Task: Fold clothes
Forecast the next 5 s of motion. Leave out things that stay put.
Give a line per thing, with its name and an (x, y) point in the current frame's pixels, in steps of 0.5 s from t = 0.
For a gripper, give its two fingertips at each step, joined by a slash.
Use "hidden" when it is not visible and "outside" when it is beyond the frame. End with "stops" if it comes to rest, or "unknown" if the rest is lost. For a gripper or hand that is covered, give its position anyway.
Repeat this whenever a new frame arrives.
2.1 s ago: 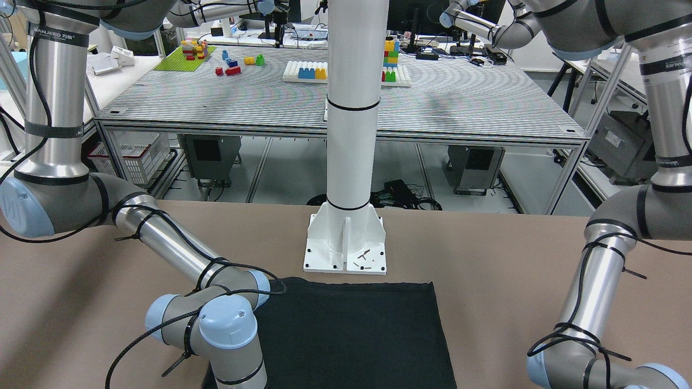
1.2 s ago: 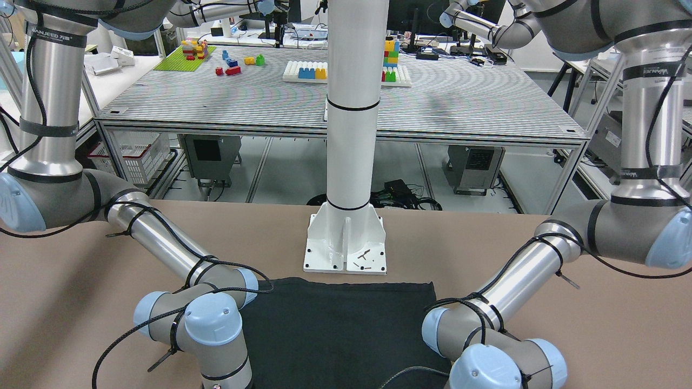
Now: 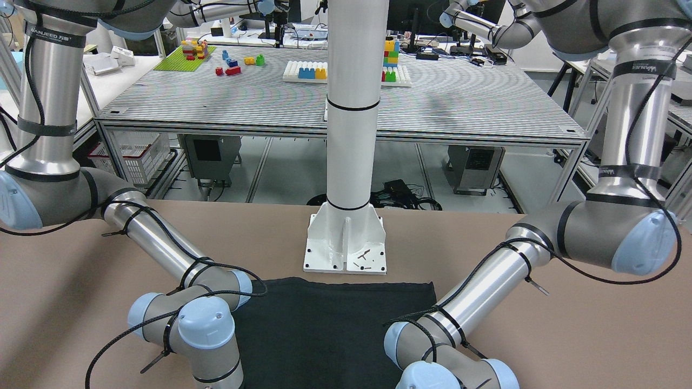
left gripper: outside outside outside (240, 292)/(264, 302) (232, 285)/(254, 292) (224, 279)/(243, 282) (228, 280)/(234, 281) (230, 277)/(234, 278) (232, 274)/(235, 275) stops
right gripper: outside outside outside (413, 342)/(450, 349) (412, 339)/(448, 346) (410, 336)/(445, 342) (406, 331)/(443, 337) (411, 316)/(441, 321) (418, 299)/(440, 302) (425, 281)/(439, 283) (426, 281)/(437, 282)

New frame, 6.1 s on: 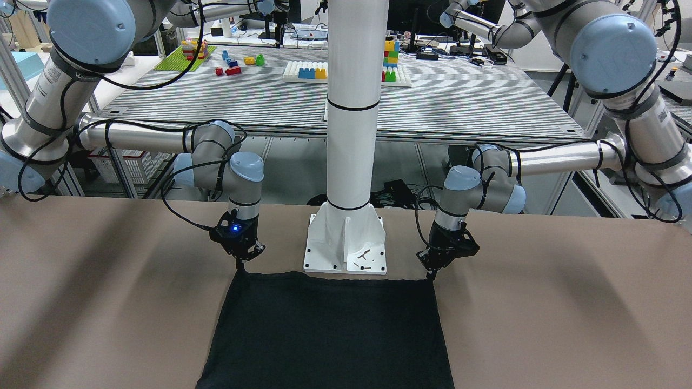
black garment: (328, 335) (329, 342) (330, 348) (327, 360) (323, 372) (320, 384) hidden hidden hidden hidden hidden
left gripper: (239, 269)/(242, 270) (227, 299)/(231, 301) (215, 330)/(219, 331) outside outside outside outside outside outside outside outside
right gripper: (428, 280)/(432, 281) (436, 303)/(440, 304) (444, 326)/(448, 328) outside outside outside outside outside outside outside outside

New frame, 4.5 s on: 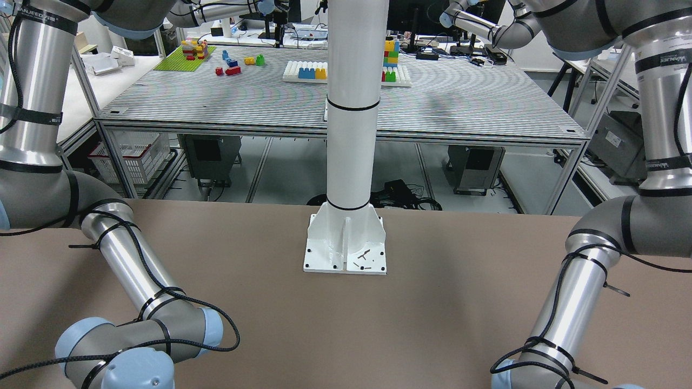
black garment: hidden hidden hidden hidden hidden (215, 386) (269, 365) (280, 353) (292, 341) stops
left gripper: outside outside outside outside outside (207, 387)/(212, 387) (238, 319)/(243, 318) (255, 295)/(268, 287) (272, 270)/(294, 256) (268, 274)/(295, 263) (255, 290)/(286, 288)

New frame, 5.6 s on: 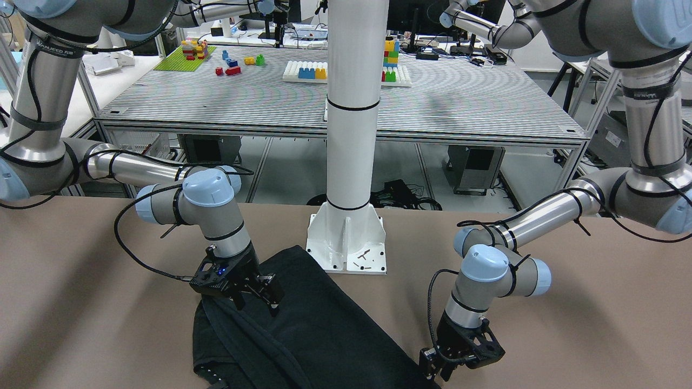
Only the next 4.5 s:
black garment: (295, 337) (295, 337) (295, 337) (299, 338) (310, 340) (320, 345) (329, 352) stops
left gripper: (240, 309)/(275, 316) (237, 310)/(271, 317) (233, 312)/(267, 319) (230, 313)/(264, 321) (227, 315)/(261, 322) (224, 317)/(259, 325) (223, 319)/(258, 328) (240, 323)/(271, 330) (269, 328)/(294, 331) (298, 333)/(316, 332)

